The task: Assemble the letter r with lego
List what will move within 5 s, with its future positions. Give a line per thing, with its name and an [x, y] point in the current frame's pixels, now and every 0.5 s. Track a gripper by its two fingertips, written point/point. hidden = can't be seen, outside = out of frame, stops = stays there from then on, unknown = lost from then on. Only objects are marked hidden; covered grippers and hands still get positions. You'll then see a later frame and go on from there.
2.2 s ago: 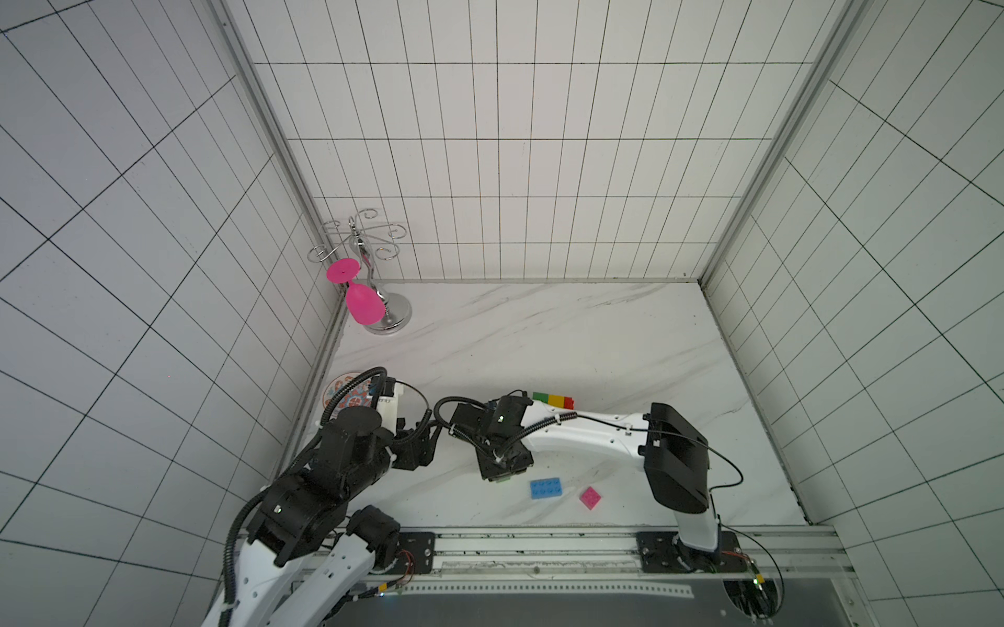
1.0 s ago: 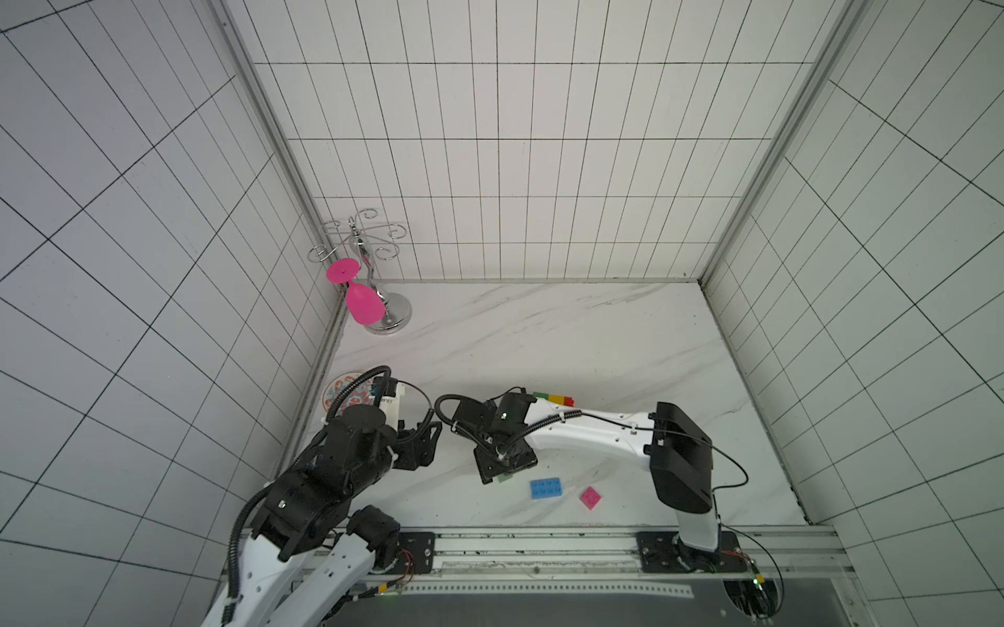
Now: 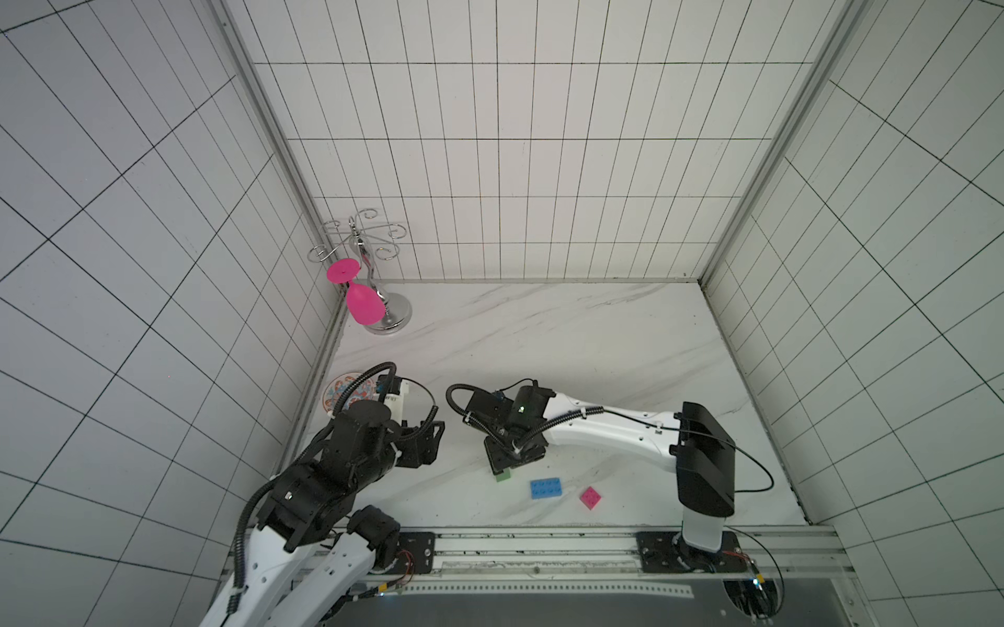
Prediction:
small pink lego brick: [590, 497] [590, 497] [590, 497] [590, 497] [591, 487] [592, 477] [595, 469] [594, 470] [588, 467] [581, 459] [571, 420]
left gripper: [438, 406]/[405, 419] [439, 404]/[407, 418] [441, 402]/[409, 417] [442, 400]/[411, 417] [443, 400]/[411, 417] [444, 400]/[411, 417] [444, 400]/[411, 417] [444, 400]/[411, 417] [444, 402]/[412, 417] [447, 403]/[415, 416] [476, 444]/[450, 405]
right gripper: [496, 473]/[535, 459] [530, 486]/[559, 468] [564, 498]/[583, 476] [598, 511]/[607, 484] [589, 497]/[609, 478] [580, 483]/[612, 472] [573, 472]/[613, 467] [575, 473]/[610, 467] [578, 468]/[600, 465] [573, 458]/[594, 457] [570, 421]/[570, 413]

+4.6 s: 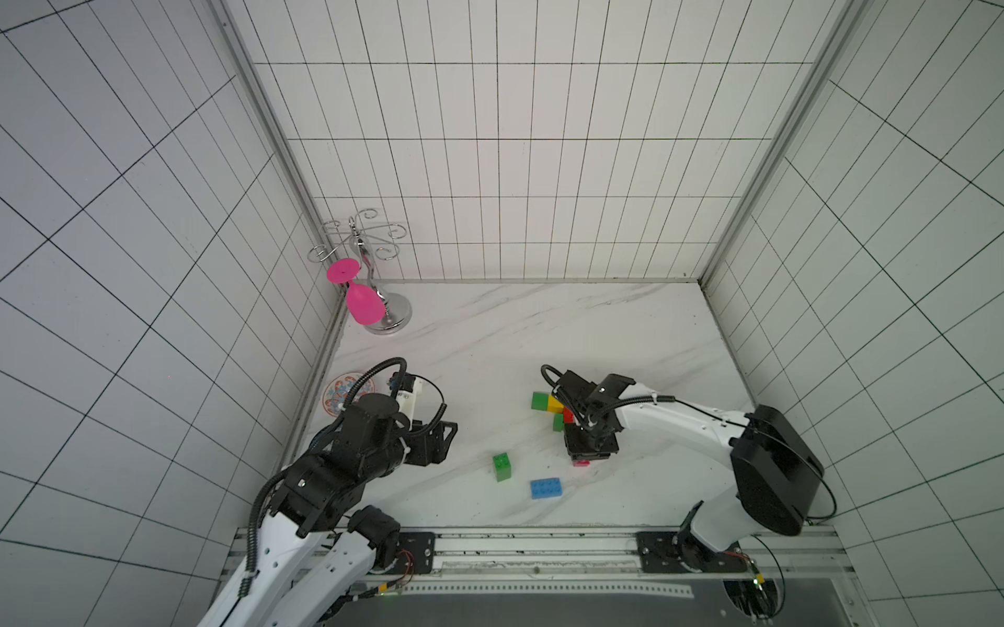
small pink lego brick: [580, 458] [569, 414] [559, 398] [551, 412] [545, 421] [543, 423] [543, 423] [547, 423] [541, 440] hidden hidden
left gripper: [447, 403]/[416, 415] [480, 450]/[455, 403] [519, 477]/[516, 415] [539, 460]/[531, 404] [545, 455]/[539, 405] [552, 446]/[546, 408] [551, 434]/[547, 412] [554, 435]/[549, 413] [548, 450]/[538, 440] [552, 462]/[535, 461] [557, 465]/[536, 465]
right gripper: [573, 456]/[593, 456] [569, 415]/[566, 406] [562, 401]/[559, 392] [554, 415]/[551, 406] [549, 424]/[545, 414] [546, 426]/[543, 417] [549, 423]/[545, 413] [586, 407]/[581, 394] [706, 446]/[696, 419] [715, 461]/[702, 433] [698, 471]/[682, 443]

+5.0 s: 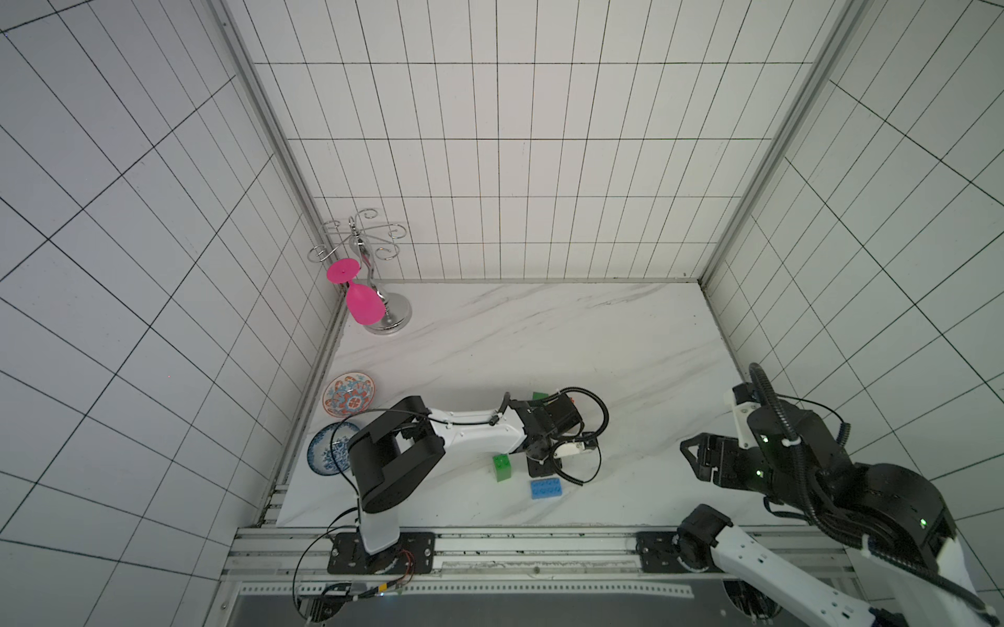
long blue lego brick: [546, 487] [546, 491] [546, 491] [546, 491] [546, 491] [547, 494] [548, 497] [551, 495] [554, 471] [554, 449] [547, 450]
left gripper: [557, 466]/[537, 466] [550, 455]/[521, 452] [481, 385]/[451, 358] [442, 404]/[395, 381] [438, 409]/[392, 389] [436, 408]/[392, 389] [438, 408]/[392, 389] [438, 407]/[395, 388] [442, 404]/[399, 387] stops
right gripper: [696, 472]/[681, 444] [671, 475]/[658, 452] [589, 466]/[607, 474] [528, 479]/[550, 504] [519, 486]/[541, 509] [523, 486]/[544, 505] [535, 503]/[557, 492] [540, 500]/[561, 490] [543, 476]/[565, 469] [543, 453]/[565, 450] [537, 453]/[559, 450]

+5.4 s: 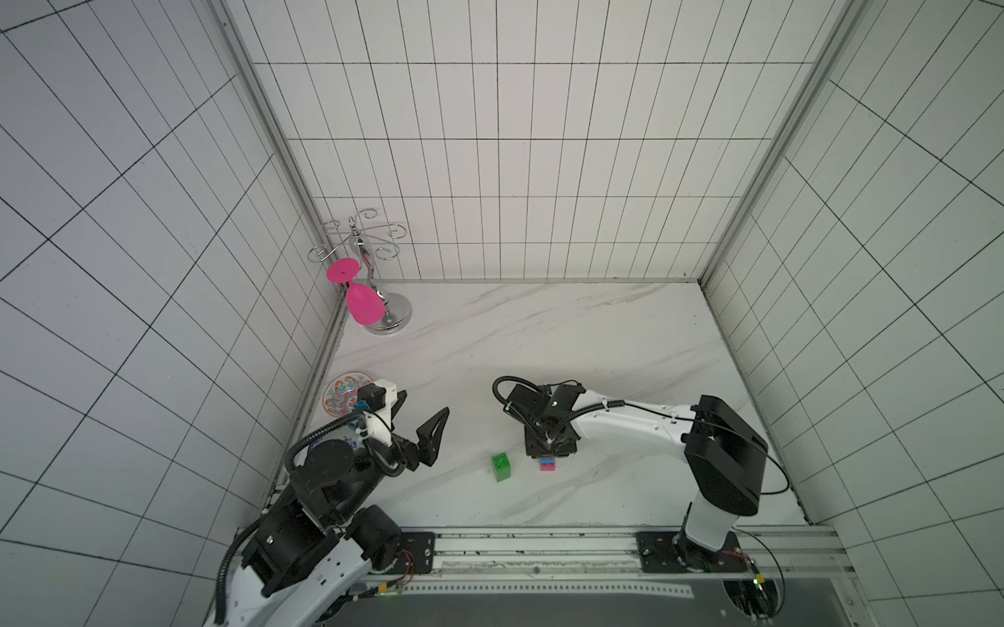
right gripper: [537, 453]/[559, 450] [538, 452]/[560, 450] [538, 450]/[560, 449] [537, 451]/[559, 448] [538, 451]/[560, 448] [538, 451]/[560, 448] [538, 452]/[561, 449] [536, 455]/[565, 451] stops

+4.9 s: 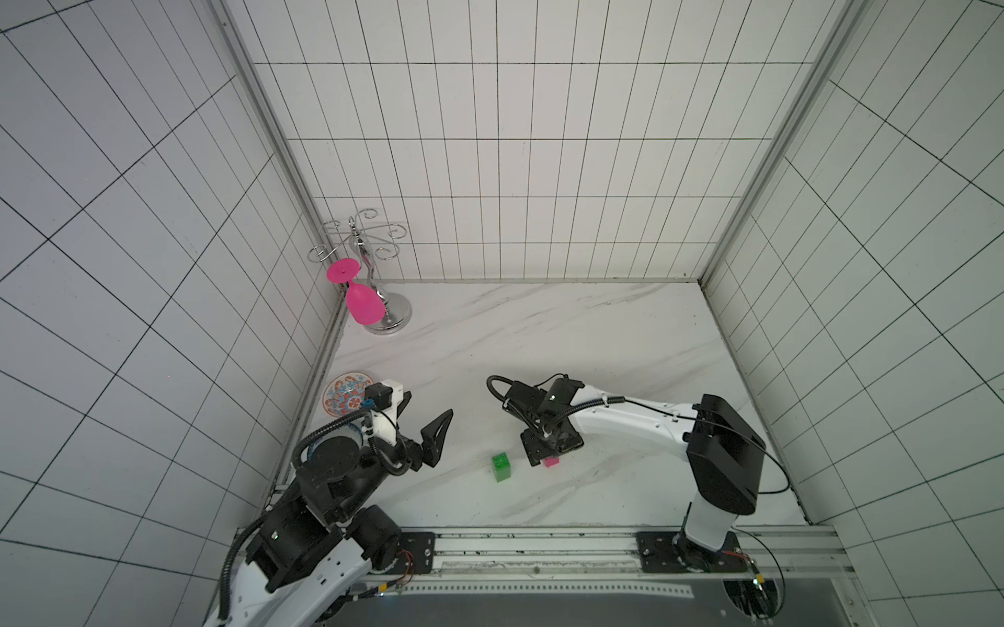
left gripper: [452, 409]/[411, 392] [452, 409]/[411, 392] [454, 408]/[412, 392] [455, 408]/[413, 392] [436, 404]/[392, 390] stops
right gripper: [532, 464]/[573, 448] [533, 456]/[566, 440] [533, 465]/[558, 455] [532, 447]/[553, 450] [494, 472]/[533, 451] [485, 472]/[524, 451] [489, 477]/[517, 460] [484, 486]/[505, 476] [480, 498]/[501, 500] [486, 475]/[509, 486] [518, 461]/[538, 471]

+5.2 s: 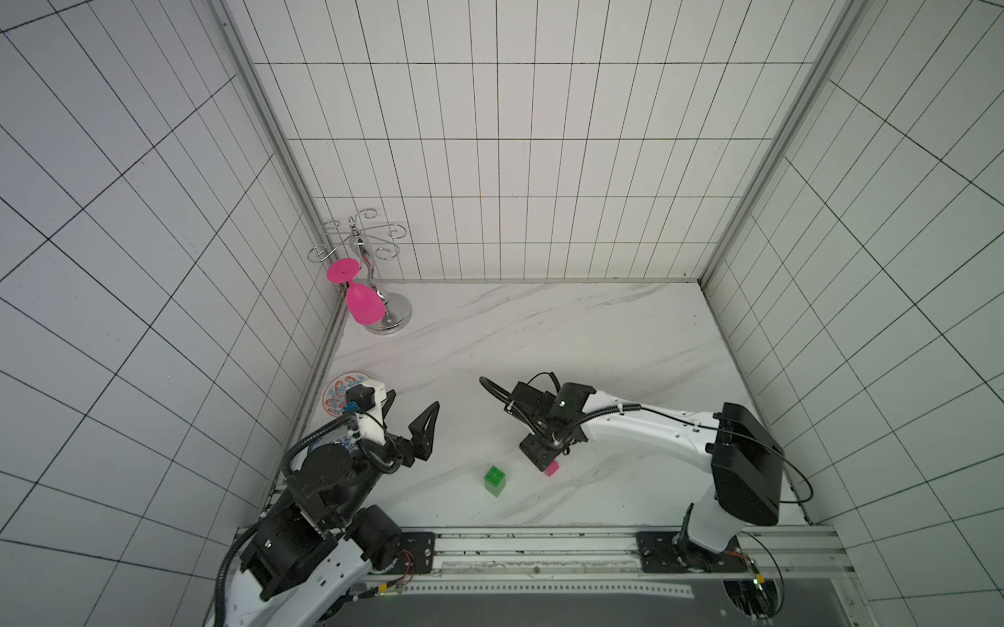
long blue lego brick: hidden hidden [538, 455] [538, 455] [537, 455] [534, 454] [525, 453] [507, 485] [504, 484] [499, 476] [497, 478]
left gripper: [438, 401]/[394, 389] [441, 401]/[397, 390] [442, 401]/[398, 390] [444, 401]/[400, 389] [444, 401]/[402, 389] [451, 402]/[413, 391] [474, 406]/[448, 396] [475, 442]/[455, 416] [476, 458]/[462, 422] [478, 458]/[466, 420] [482, 459]/[469, 419]
right gripper: [529, 456]/[547, 466] [530, 459]/[551, 469] [535, 462]/[552, 467] [535, 464]/[552, 467] [533, 465]/[552, 469] [532, 467]/[550, 468] [529, 473]/[545, 466] [512, 503]/[528, 493] [509, 502]/[524, 492] [504, 494]/[520, 485] [502, 495]/[518, 486]

